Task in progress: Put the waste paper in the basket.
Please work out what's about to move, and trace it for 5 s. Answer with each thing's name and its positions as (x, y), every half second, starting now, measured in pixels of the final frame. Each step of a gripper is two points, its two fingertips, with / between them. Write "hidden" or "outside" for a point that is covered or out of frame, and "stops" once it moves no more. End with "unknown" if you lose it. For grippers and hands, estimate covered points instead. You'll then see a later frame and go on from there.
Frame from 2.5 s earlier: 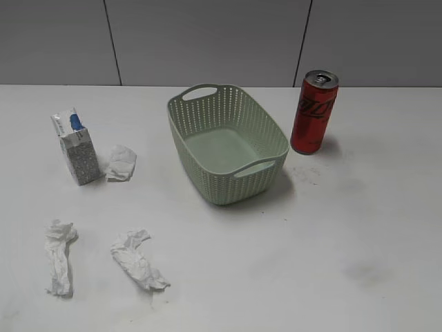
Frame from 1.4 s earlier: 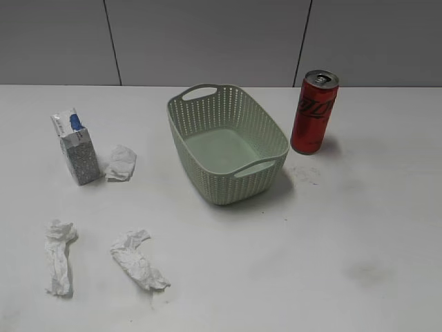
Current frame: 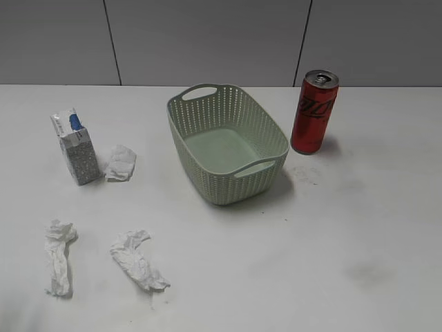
long twisted white tissue: (60, 257) (60, 257) (60, 257) (60, 258) (55, 257) (62, 202) (129, 67) (217, 50) (238, 101) (206, 154) (201, 154)
robot's left gripper: outside outside/(17, 233) (26, 248)/(62, 263) (42, 252)/(76, 266) (56, 254)/(65, 258) (68, 204)/(70, 204) (124, 29)/(125, 29) (228, 47)/(230, 47) (216, 73)/(250, 86) (192, 30)/(233, 42) (150, 132)/(183, 152)

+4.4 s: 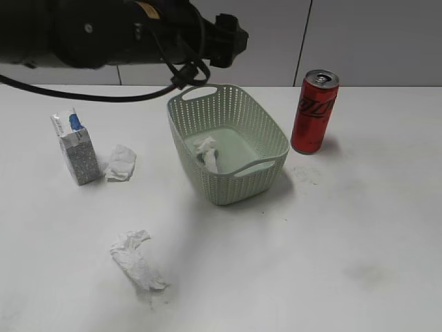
crumpled white tissue: (137, 261) (137, 261) (137, 261) (135, 262) (133, 263) (131, 264) (141, 184) (188, 42) (213, 65) (226, 136) (222, 144)
robot's left gripper: (200, 33)/(242, 45) (158, 111)/(192, 130) (121, 208)/(153, 231) (118, 219)/(148, 244) (114, 258)/(143, 283) (127, 268)/(130, 271) (137, 199)/(140, 202) (193, 32)/(198, 34) (209, 66)/(218, 71) (196, 58)/(234, 78) (180, 74)/(215, 97)

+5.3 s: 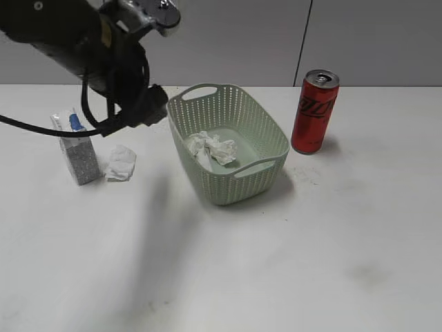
small folded white tissue: (121, 164) (121, 164) (121, 164) (121, 164) (122, 166) (125, 164) (125, 116) (124, 65) hidden (212, 69) (220, 149)
robot's left gripper: (133, 78)/(158, 116) (120, 103)/(128, 137) (105, 106)/(120, 131) (113, 138)/(127, 161) (116, 154)/(128, 176) (124, 167)/(127, 172) (120, 124)/(120, 125) (142, 26)/(143, 27) outside (209, 83)/(215, 86) (195, 90)/(231, 109)

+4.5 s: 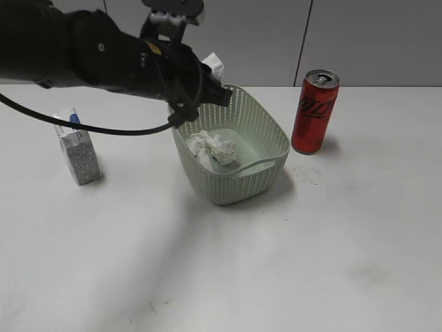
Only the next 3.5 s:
small folded white tissue: (213, 73) (220, 149) stops
robot's left gripper: (209, 85)/(216, 89) (195, 90)/(231, 110) (156, 48)/(191, 64) (17, 65)/(54, 74) outside outside outside outside

